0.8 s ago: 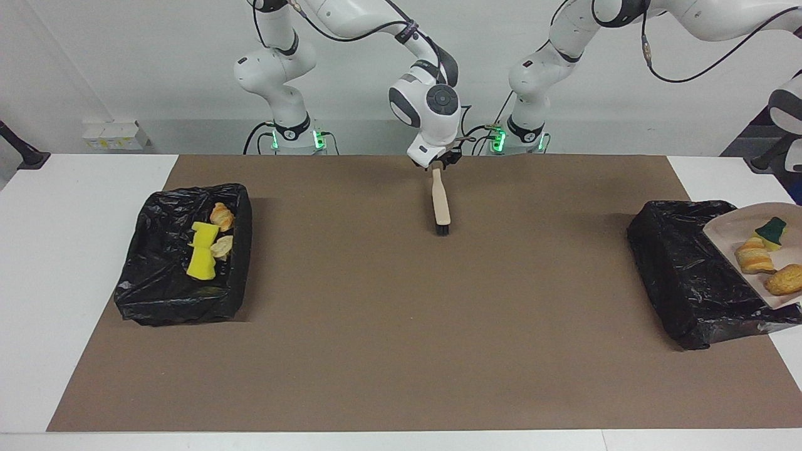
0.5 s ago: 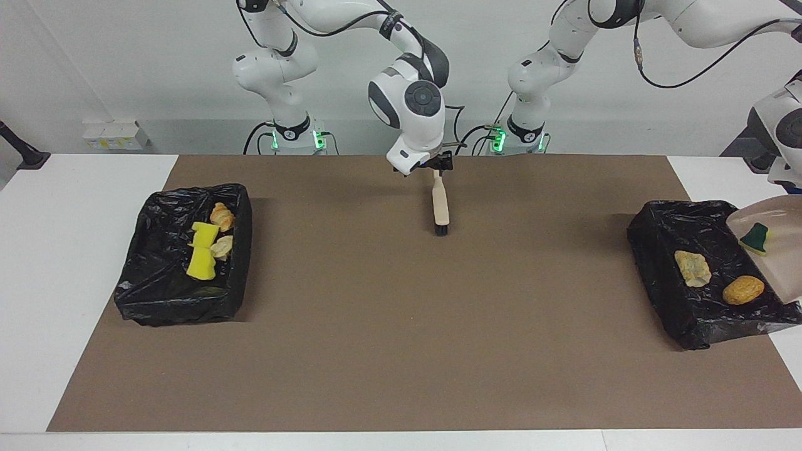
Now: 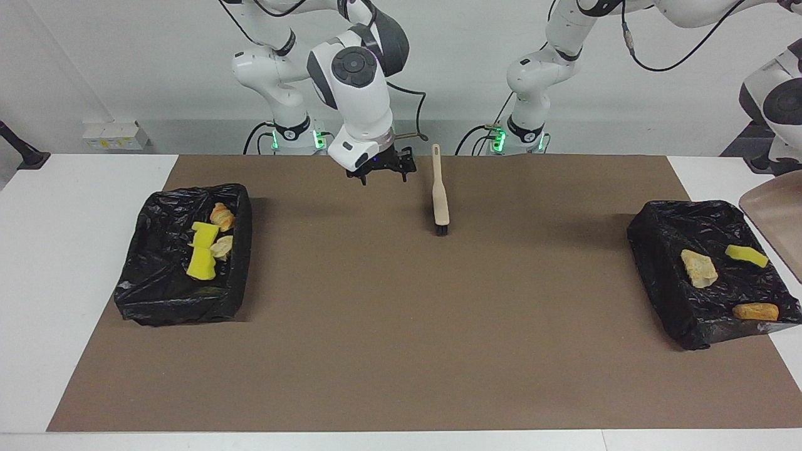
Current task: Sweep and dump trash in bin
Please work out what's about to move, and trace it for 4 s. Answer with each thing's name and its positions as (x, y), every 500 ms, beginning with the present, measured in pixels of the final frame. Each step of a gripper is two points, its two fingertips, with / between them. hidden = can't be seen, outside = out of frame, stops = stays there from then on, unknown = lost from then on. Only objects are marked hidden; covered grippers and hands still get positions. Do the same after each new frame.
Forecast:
beige dustpan: (789, 222) (684, 248) (538, 280) (472, 294) (457, 306) (445, 313) stops
robot's left gripper: outside (749, 214)/(758, 226) (583, 242)/(593, 251) (488, 249)/(499, 253) (453, 260)/(466, 260) (441, 272)/(458, 273) (466, 267)/(505, 266) (556, 210)/(603, 212) (594, 160)/(641, 161)
robot's right gripper: (369, 182)/(405, 179) (326, 196)/(366, 193) (276, 205)/(319, 203) (183, 193)/(229, 195) (189, 157)/(233, 160) stops

